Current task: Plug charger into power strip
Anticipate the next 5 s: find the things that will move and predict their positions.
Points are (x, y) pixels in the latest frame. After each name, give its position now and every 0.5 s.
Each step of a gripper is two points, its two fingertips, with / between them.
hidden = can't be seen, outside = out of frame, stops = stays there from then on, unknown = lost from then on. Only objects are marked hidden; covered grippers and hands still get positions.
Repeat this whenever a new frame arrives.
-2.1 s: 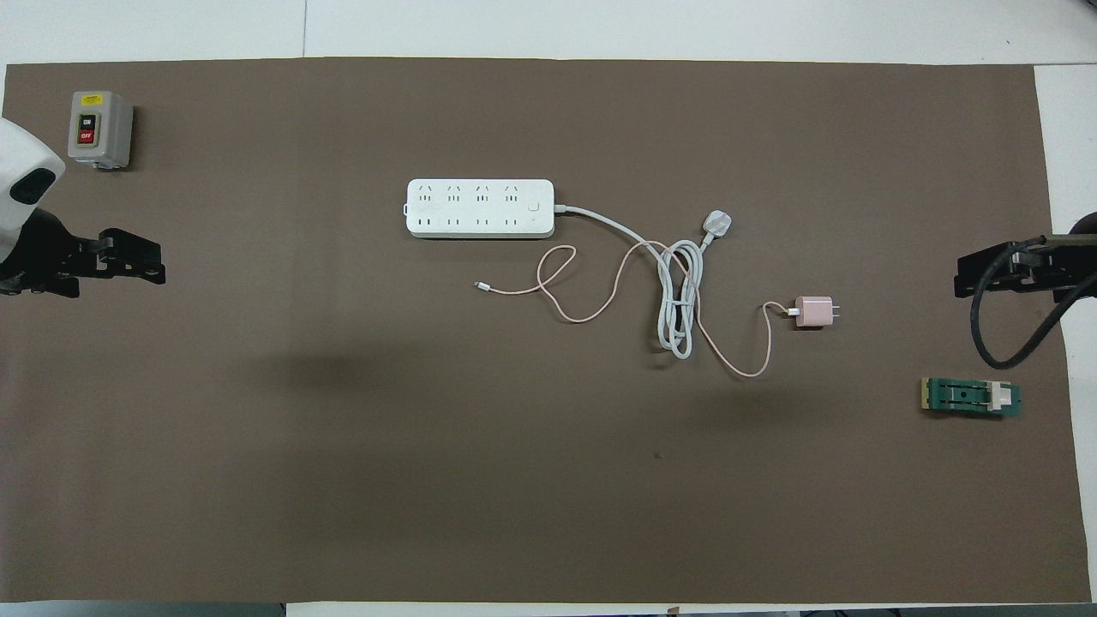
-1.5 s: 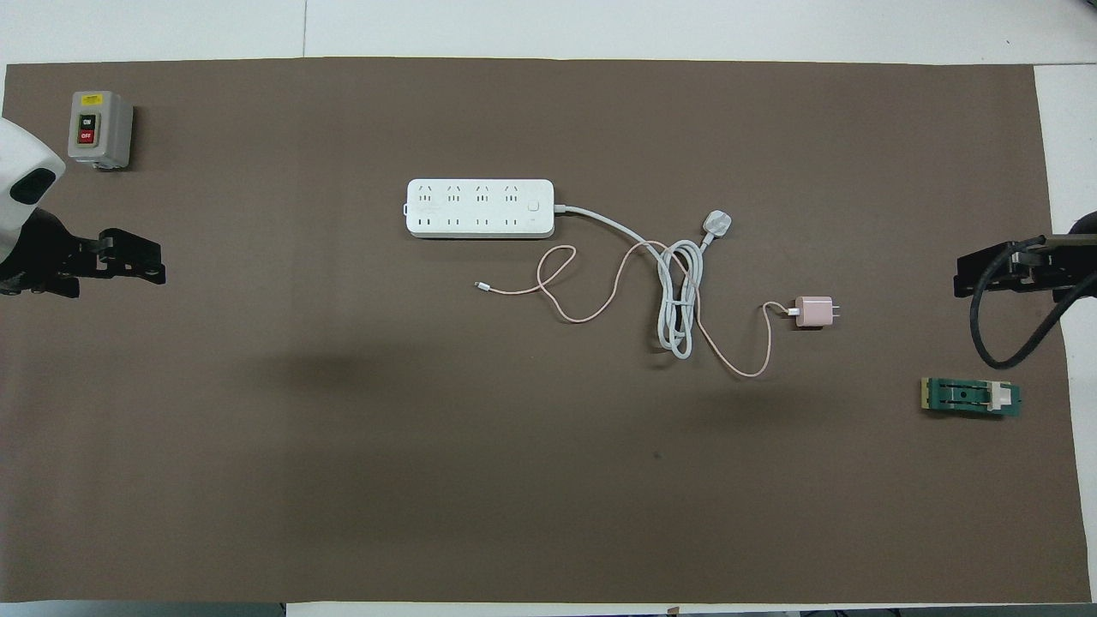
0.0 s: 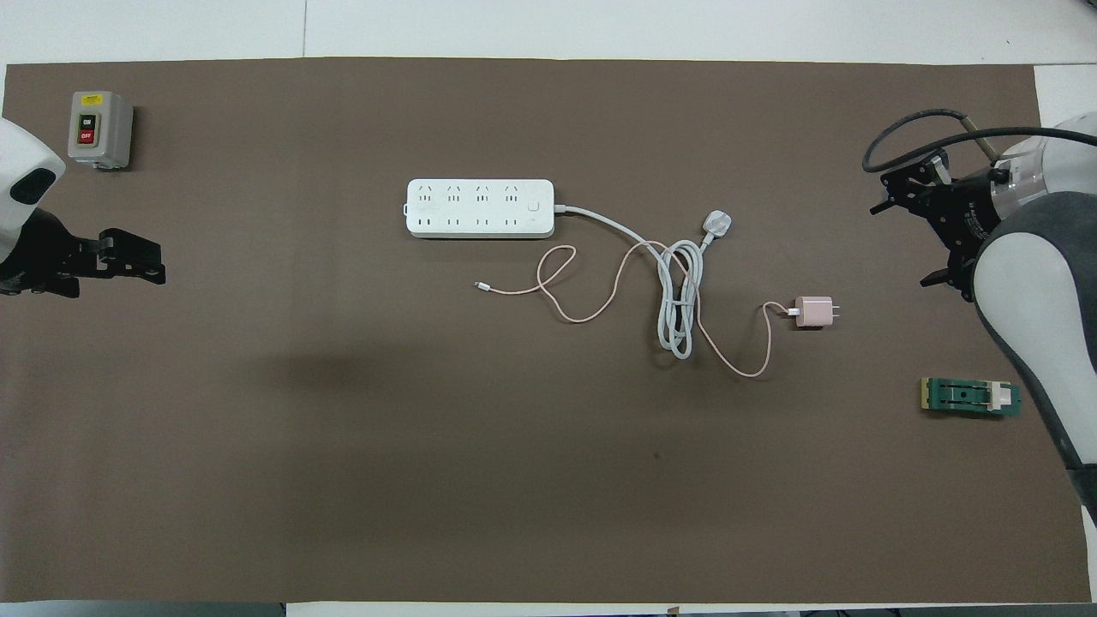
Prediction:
robot's left gripper: (156, 275)/(75, 288) (156, 275)/(75, 288) (179, 285)/(100, 296) (228, 284)/(163, 300) (254, 264)/(213, 292) (283, 243)/(270, 283) (301, 226)/(308, 269) (324, 240)/(333, 273) (331, 223)/(354, 254) (346, 209)/(372, 235) (350, 204)/(376, 227)
robot's right gripper: (923, 275)/(877, 209) (891, 274)/(863, 204) (870, 274)/(855, 205) (856, 285)/(847, 218) (841, 300)/(829, 237) (826, 308)/(813, 248) (821, 322)/(808, 264) (813, 326)/(804, 268) (814, 326)/(807, 268) (817, 336)/(811, 278) (817, 341)/(812, 283)

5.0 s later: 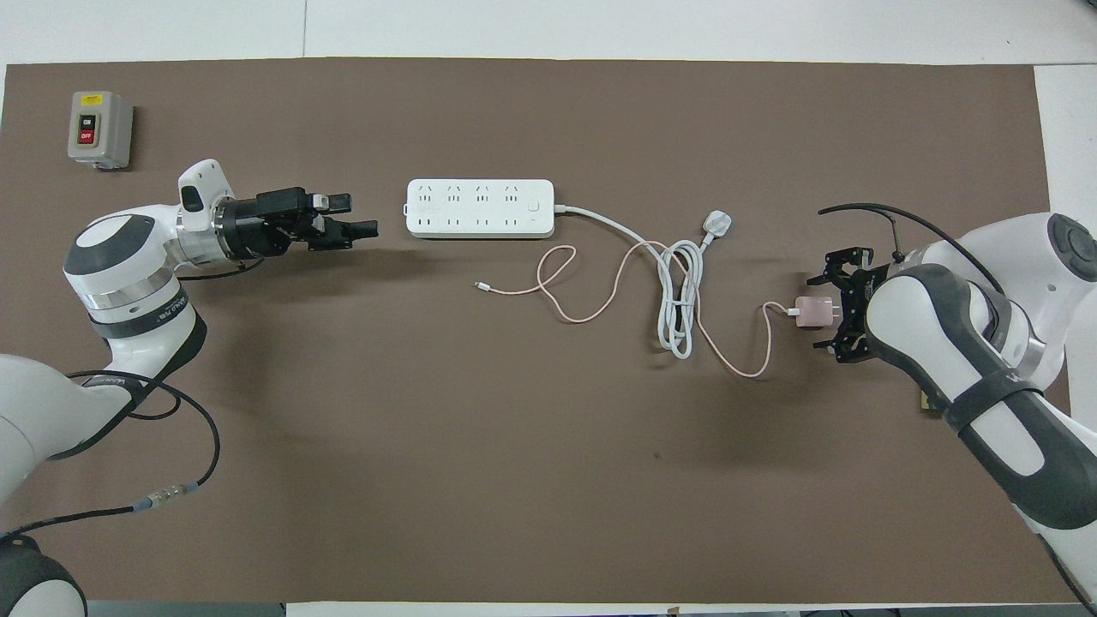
pink charger with cable: (814, 312) (814, 312) (814, 312) (814, 313) (813, 298) (811, 270) (773, 218) (668, 212) (591, 205) (549, 204) (535, 210)
robot's left gripper: (349, 202)/(375, 226) (366, 212)/(389, 234) (386, 219)/(407, 240) (387, 219)/(406, 241) (394, 221)/(412, 243) (402, 219)/(418, 240) (418, 224)/(432, 244) (455, 217)/(469, 239) (491, 200)/(498, 223) (521, 185)/(520, 211) (515, 181)/(515, 205)
robot's right gripper: (817, 341)/(811, 284) (827, 335)/(824, 277) (824, 342)/(820, 285) (817, 337)/(813, 291) (813, 331)/(809, 302) (811, 289)/(809, 258) (777, 237)/(778, 202) (664, 238)/(661, 202) (596, 218)/(593, 182) (540, 230)/(536, 194) (539, 229)/(535, 193)

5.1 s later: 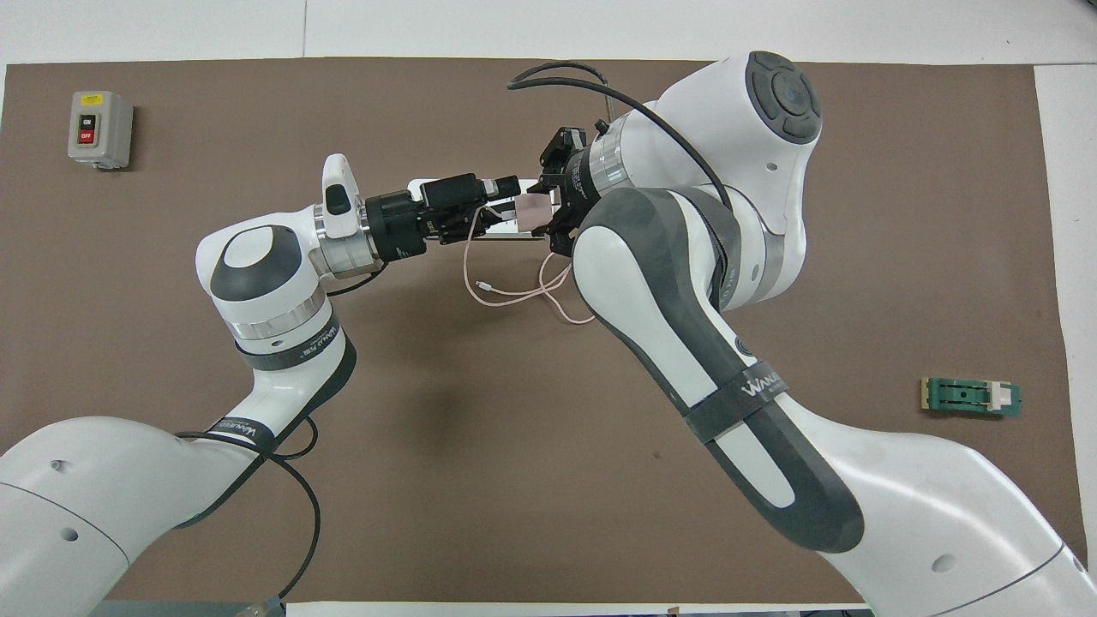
pink charger with cable: (533, 211) (535, 209) (534, 210) (528, 214) (525, 217) (526, 216) (526, 216) (525, 214) (523, 211) (489, 225) (439, 248)
robot's left gripper: (516, 182)/(516, 204) (515, 185)/(516, 197) (515, 187)/(516, 199) (520, 192)/(521, 204) (519, 200)/(519, 209) (519, 209)/(519, 225) (522, 215)/(522, 222) (522, 215)/(522, 222) (518, 211)/(518, 218) (488, 223)/(485, 227) (438, 252)/(426, 244)
robot's right gripper: (539, 229)/(535, 193) (540, 228)/(536, 192) (541, 228)/(537, 192) (532, 234)/(527, 198) (530, 235)/(525, 200) (533, 233)/(529, 198) (533, 234)/(529, 198) (533, 234)/(529, 198) (537, 237)/(531, 188) (541, 239)/(534, 182) (582, 219)/(576, 162)

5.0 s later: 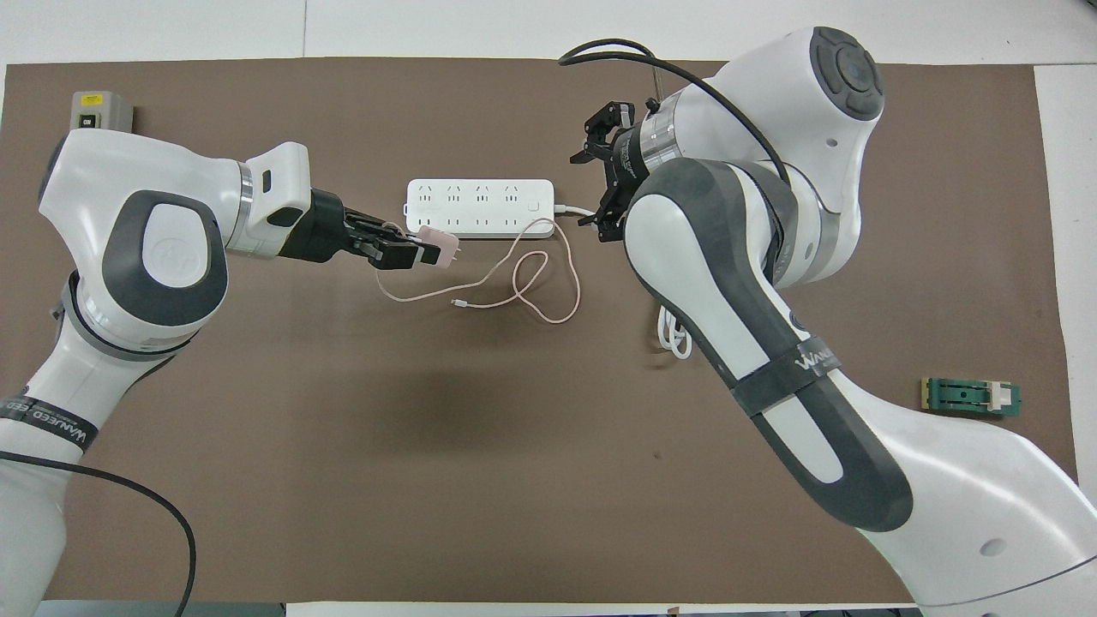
pink charger with cable: (437, 249) (429, 214) (413, 207) hidden hidden hidden hidden hidden hidden hidden hidden
robot's left gripper: (435, 253)/(424, 244) (428, 224)/(419, 203) (401, 220)/(397, 197) (417, 215)/(415, 193) (418, 215)/(417, 193) (403, 216)/(401, 195) (408, 227)/(406, 206) (409, 228)/(404, 207) (425, 241)/(419, 221) (414, 231)/(408, 211) (422, 220)/(416, 200)
robot's right gripper: (585, 218)/(578, 161) (709, 209)/(679, 157) (863, 206)/(805, 176) (964, 239)/(893, 228) (980, 273)/(910, 264) (1001, 272)/(925, 261) (1008, 272)/(932, 263) (1013, 268)/(937, 268) (1023, 267)/(934, 267) stops

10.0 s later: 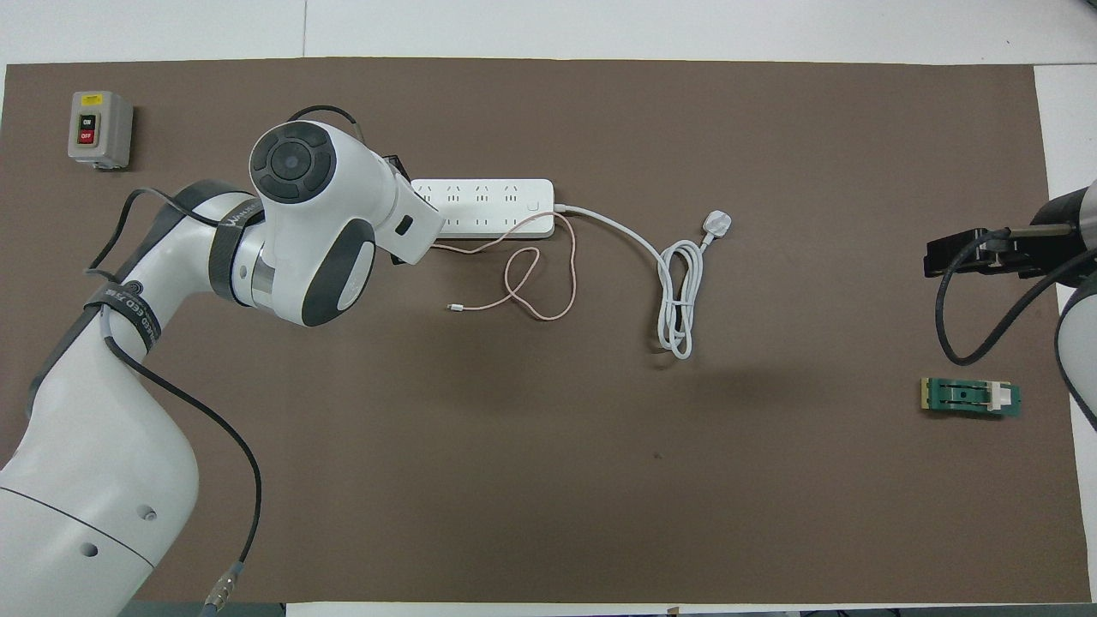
robot's left gripper: (417, 228)/(413, 207) (417, 227)/(413, 206) (416, 227)/(416, 206) (414, 227)/(411, 206) (416, 226)/(415, 205) (414, 227)/(416, 206) (414, 227)/(415, 206) (416, 227)/(414, 206) (416, 227)/(414, 206) (428, 242)/(426, 211) (433, 258)/(428, 201)
robot's right gripper: (1021, 266)/(932, 265) (1021, 266)/(932, 265) (1020, 267)/(931, 265) (1019, 267)/(931, 265) (1019, 267)/(930, 265) (1019, 267)/(931, 265) (1019, 267)/(930, 265) (1019, 267)/(930, 265) (1020, 270)/(930, 268) (1028, 270)/(937, 269) (1044, 271)/(950, 269)

